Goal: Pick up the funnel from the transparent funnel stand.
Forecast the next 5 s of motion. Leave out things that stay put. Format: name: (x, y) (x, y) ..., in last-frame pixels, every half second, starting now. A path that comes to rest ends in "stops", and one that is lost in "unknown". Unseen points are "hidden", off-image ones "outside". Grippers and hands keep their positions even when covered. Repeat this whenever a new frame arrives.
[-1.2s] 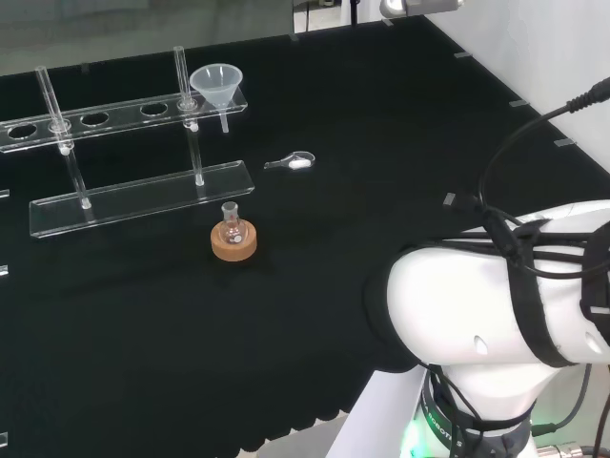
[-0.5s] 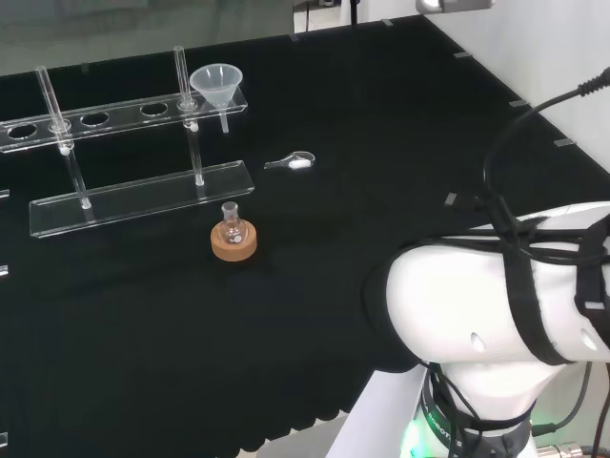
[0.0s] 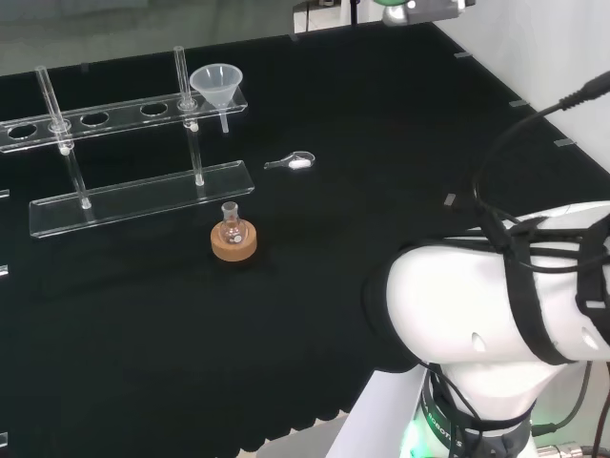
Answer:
robot's hand: outside outside outside (256, 3) (222, 28) (198, 48) (205, 55) (197, 64) (194, 74) (197, 76) (211, 75)

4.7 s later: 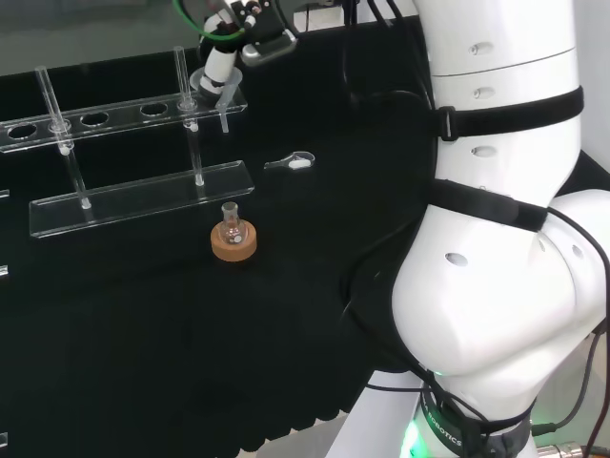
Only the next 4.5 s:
robot's hand: (200, 75) (210, 73) (191, 78) (189, 80) (201, 71) (211, 70) (212, 71) (198, 65) (205, 85) (202, 81)

